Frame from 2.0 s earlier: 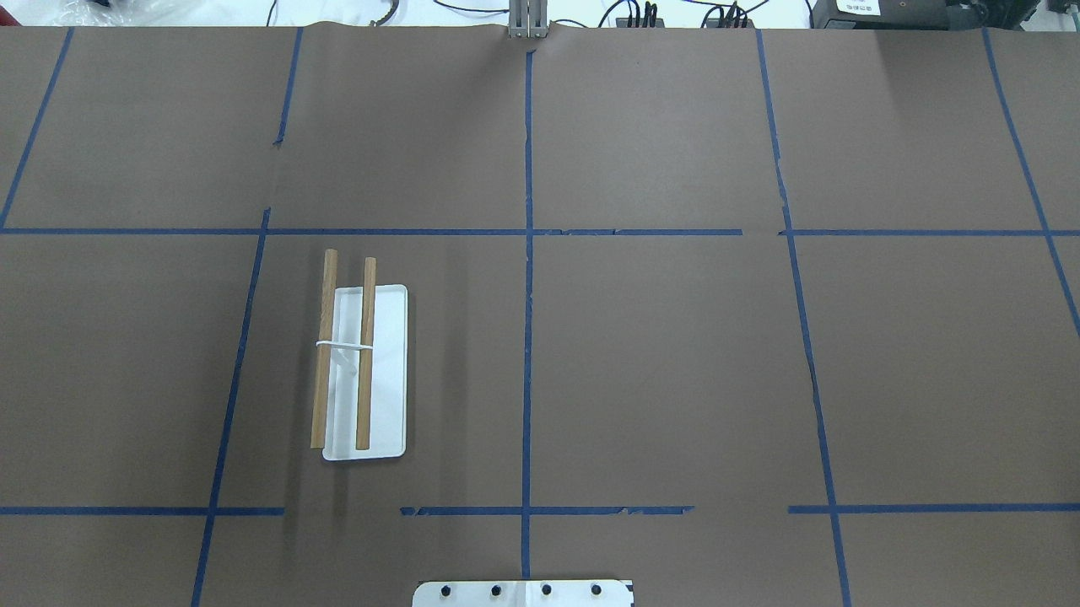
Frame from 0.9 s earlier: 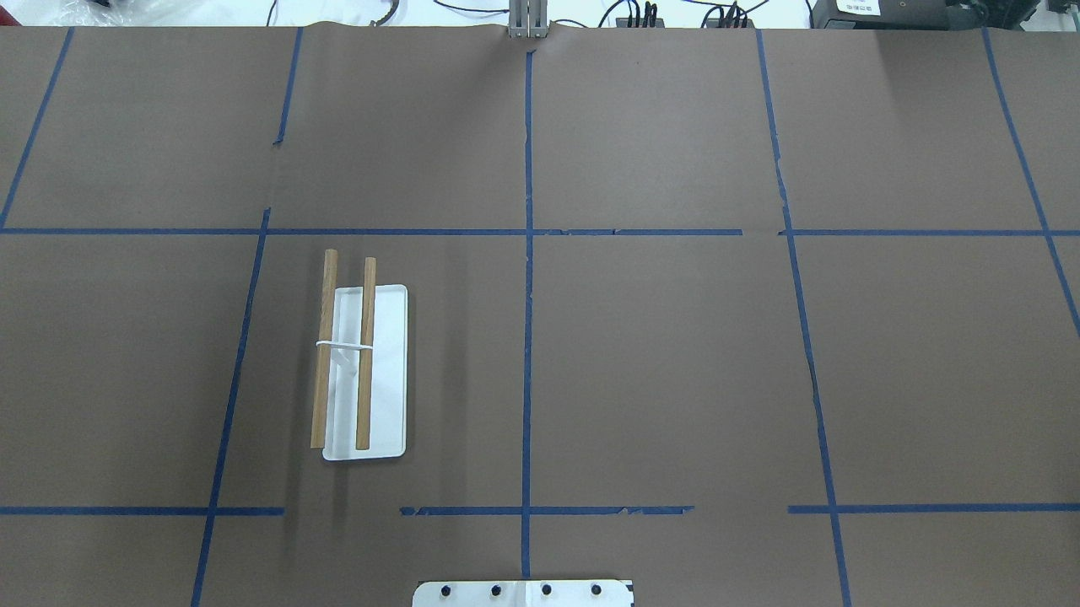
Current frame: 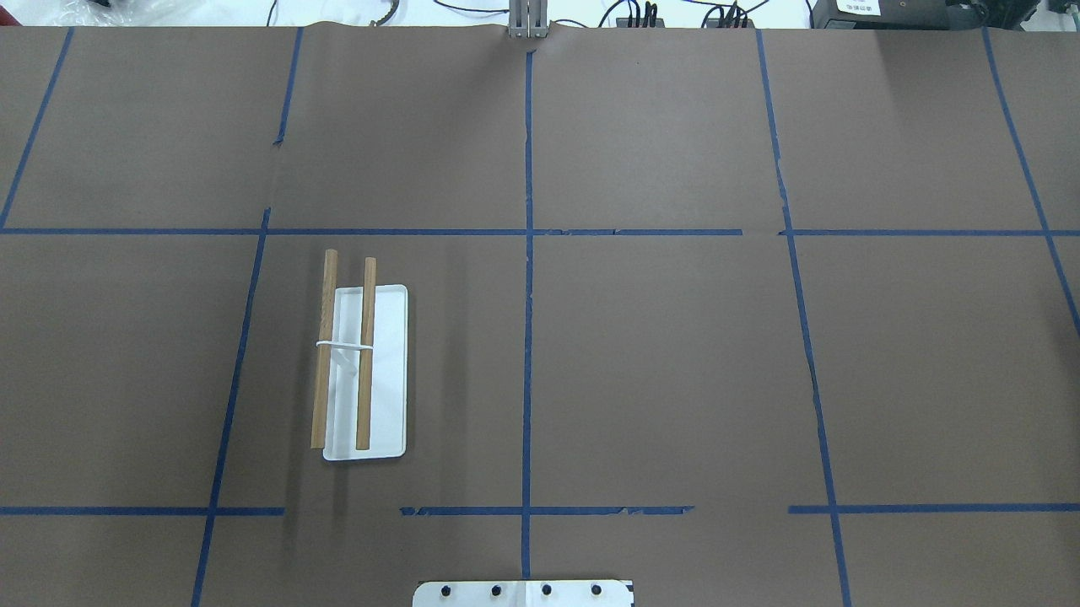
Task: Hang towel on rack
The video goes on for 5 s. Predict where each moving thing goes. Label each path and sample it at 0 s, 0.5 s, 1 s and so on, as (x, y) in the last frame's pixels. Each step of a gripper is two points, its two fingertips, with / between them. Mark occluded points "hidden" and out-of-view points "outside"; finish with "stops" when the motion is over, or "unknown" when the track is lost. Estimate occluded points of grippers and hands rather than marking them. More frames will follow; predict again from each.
purple towel: hidden (1043, 248) (909, 234) (758, 223) (644, 252) (580, 271) (561, 274) (555, 277) (552, 279) (510, 291) (452, 307)
left gripper: outside outside outside (253, 127)/(254, 112) (407, 142)/(403, 121) (512, 183)/(510, 160) (551, 215)/(555, 190) (562, 223)/(565, 203) (563, 223)/(565, 210) (516, 240)/(517, 231) (449, 265)/(451, 258)
right gripper: outside outside outside (818, 165)/(814, 155) (680, 201)/(678, 189) (593, 229)/(593, 214) (565, 235)/(566, 220) (559, 246)/(562, 224) (560, 259)/(563, 228) (602, 275)/(602, 248) (660, 292)/(656, 275)

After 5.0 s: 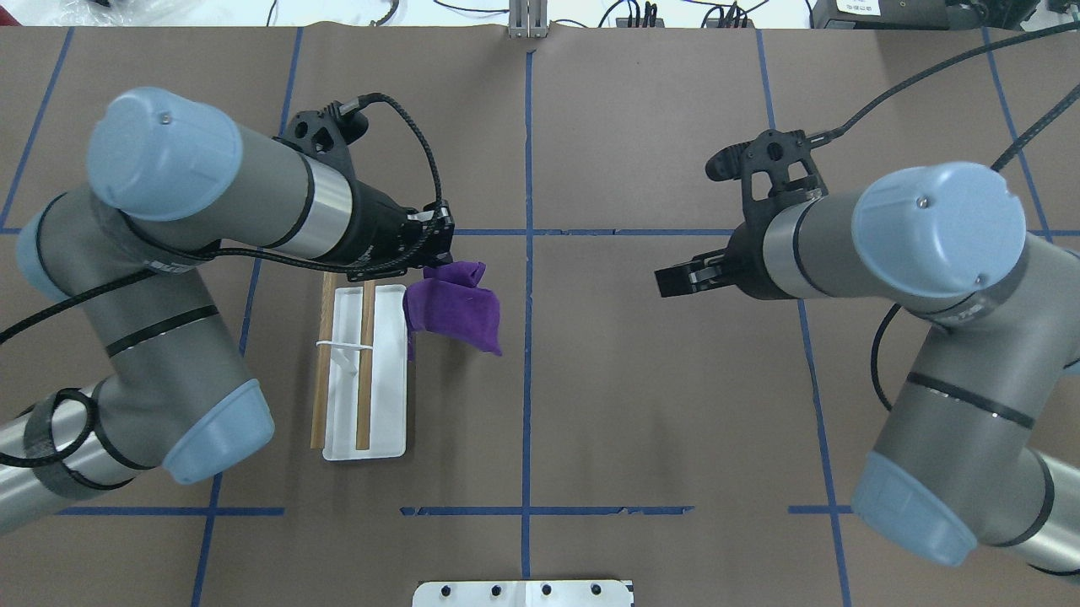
purple towel: (452, 307) (375, 315) (358, 317) (356, 309) stops
left gripper: (449, 265)/(451, 258) (358, 281)/(360, 272) (300, 285)/(302, 277) (297, 279)/(300, 268) (295, 275)/(299, 261) outside outside outside outside outside outside
right gripper: (660, 292)/(656, 275) (830, 267)/(823, 252) (960, 246)/(953, 234) (998, 254)/(991, 242) (1024, 260)/(1018, 248) outside outside outside outside outside outside

